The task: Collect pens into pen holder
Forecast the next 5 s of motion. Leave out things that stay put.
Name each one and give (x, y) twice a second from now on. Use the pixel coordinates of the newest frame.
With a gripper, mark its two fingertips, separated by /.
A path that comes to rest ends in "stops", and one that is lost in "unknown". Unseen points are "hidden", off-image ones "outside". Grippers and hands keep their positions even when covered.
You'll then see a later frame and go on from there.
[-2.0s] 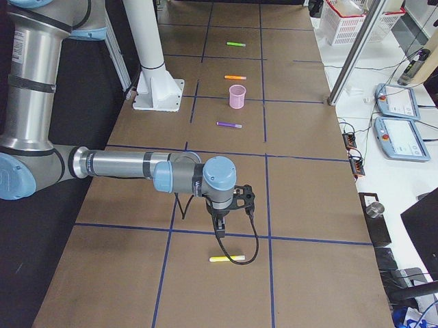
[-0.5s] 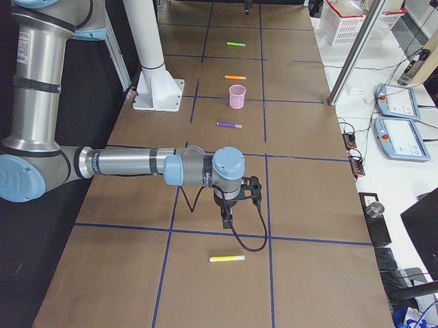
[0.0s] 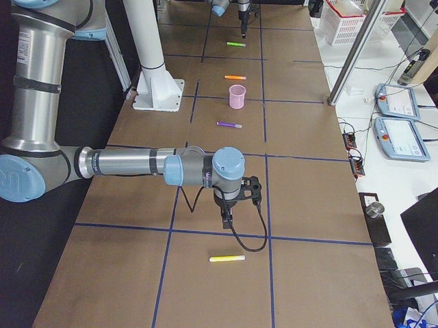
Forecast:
green pen: (236, 44) (236, 44) (236, 44) (237, 44) (238, 43) (242, 41) (256, 34) (249, 46) (242, 59) (242, 69) (246, 78)
robot's left gripper: (245, 33)/(243, 39) (241, 40)/(239, 47) (240, 43)/(238, 48) (239, 44)/(238, 49) (239, 46)/(238, 48) (245, 43)/(245, 44) (258, 35)/(259, 35) (261, 40)/(261, 40) (244, 61)/(243, 62) (249, 74)/(248, 75) (252, 80)/(251, 82)

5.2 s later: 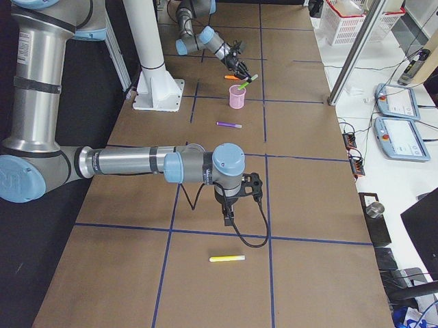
yellow pen: (227, 258) (227, 258) (227, 258) (227, 258) (227, 258) (227, 258) (227, 258) (227, 258) (227, 258) (230, 254) (241, 237)
robot's left gripper: (251, 82)/(251, 83) (249, 84)/(248, 87) (246, 80)/(243, 88) (243, 74)/(239, 83) (243, 62)/(238, 71) (243, 60)/(238, 68) stops
robot's right gripper: (225, 198)/(228, 221) (225, 198)/(227, 221) (225, 198)/(227, 222) (222, 200)/(225, 224) (220, 219)/(222, 243) (224, 239)/(226, 261) (228, 248)/(231, 267) (231, 251)/(233, 266) (230, 252)/(232, 264) (231, 256)/(231, 260) (243, 238)/(244, 242)

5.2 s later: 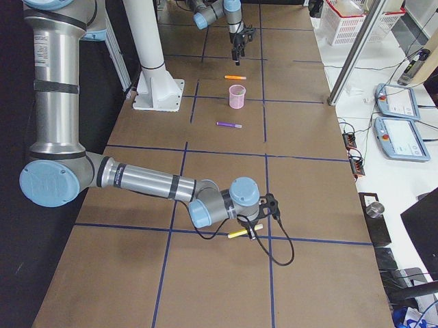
yellow pen: (245, 231) (254, 180) (263, 128) (260, 104) (251, 93) (244, 86) (242, 88) (240, 92) (238, 94) hidden hidden
robot's left gripper: (242, 59)/(237, 67) (241, 59)/(236, 67) (243, 54)/(237, 62) (243, 54)/(237, 61) (242, 54)/(238, 62) (242, 54)/(238, 62) (242, 54)/(238, 62) (242, 54)/(238, 62) (241, 58)/(238, 66) (240, 70)/(239, 78) (239, 75)/(237, 82)
robot's right gripper: (251, 221)/(253, 225) (268, 166)/(269, 170) (272, 119)/(272, 122) (264, 97)/(264, 101) (251, 86)/(251, 89) (247, 83)/(247, 86) (246, 84)/(246, 87) (245, 79)/(243, 90) (245, 82)/(242, 94) (248, 91)/(247, 104) (248, 97)/(248, 110)

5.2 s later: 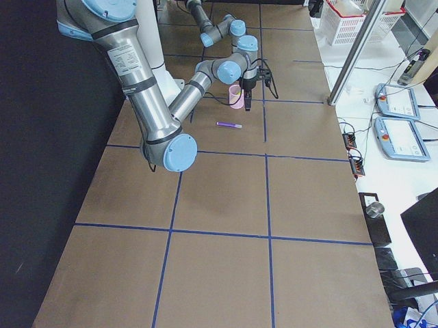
robot's left gripper: (238, 76)/(237, 82) (237, 78)/(236, 83) (239, 78)/(239, 80) (250, 69)/(250, 70) (249, 70)/(249, 71) (252, 74)/(252, 76) (248, 83)/(247, 84) (246, 81)/(244, 85) (241, 75)/(238, 80) (241, 71)/(239, 79) (243, 61)/(241, 68)
robot's right gripper: (247, 98)/(248, 111) (247, 99)/(247, 112) (247, 99)/(247, 112) (247, 100)/(247, 113) (247, 101)/(247, 114) (247, 102)/(247, 115) (247, 102)/(247, 115) (247, 102)/(247, 115) (247, 103)/(247, 115) (245, 104)/(244, 116) (239, 108)/(238, 119)

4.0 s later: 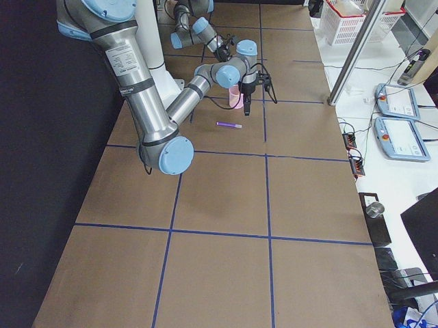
purple pen: (229, 125) (229, 125) (229, 125) (229, 125) (229, 125) (229, 125) (230, 123) (232, 119) (244, 104) (250, 91) (250, 82)
robot's left gripper: (241, 75)/(238, 80) (241, 71)/(239, 78) (244, 61)/(241, 68) (243, 58)/(241, 65) (243, 57)/(240, 64) (243, 57)/(240, 64) (243, 57)/(240, 64) (243, 58)/(240, 64) (243, 60)/(240, 66) (243, 62)/(240, 69) (243, 62)/(240, 70)
robot's right gripper: (247, 103)/(247, 115) (245, 104)/(244, 117) (239, 109)/(238, 119) (240, 114)/(239, 122) (240, 123)/(239, 129) (236, 123)/(235, 130) (233, 124)/(232, 128) (232, 122)/(231, 124) (246, 104)/(246, 107) (256, 89)/(256, 91) (253, 82)/(252, 84)

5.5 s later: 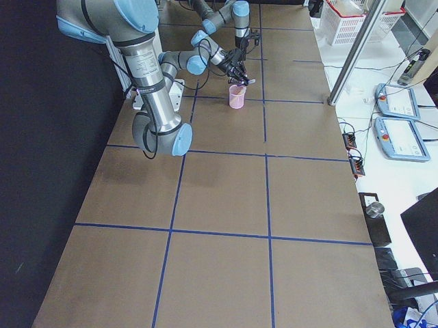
purple pen: (245, 84) (240, 86) (239, 91) (238, 93) (238, 93) (238, 93) hidden hidden hidden (238, 93) (238, 93)
robot's left gripper: (243, 63)/(241, 70) (243, 62)/(241, 70) (243, 62)/(241, 70) (243, 63)/(241, 70) (243, 62)/(240, 70) (246, 58)/(243, 66) (257, 40)/(252, 47) (263, 18)/(257, 24) (258, 2)/(253, 8) outside/(241, 3) outside/(234, 2)
robot's right gripper: (246, 84)/(245, 86) (244, 84)/(243, 87) (243, 84)/(241, 88) (242, 78)/(237, 89) (242, 76)/(236, 89) (243, 85)/(239, 96) (248, 107)/(249, 120) (245, 149)/(251, 166) (217, 189)/(224, 211) (204, 204)/(208, 228) (203, 205)/(205, 229)

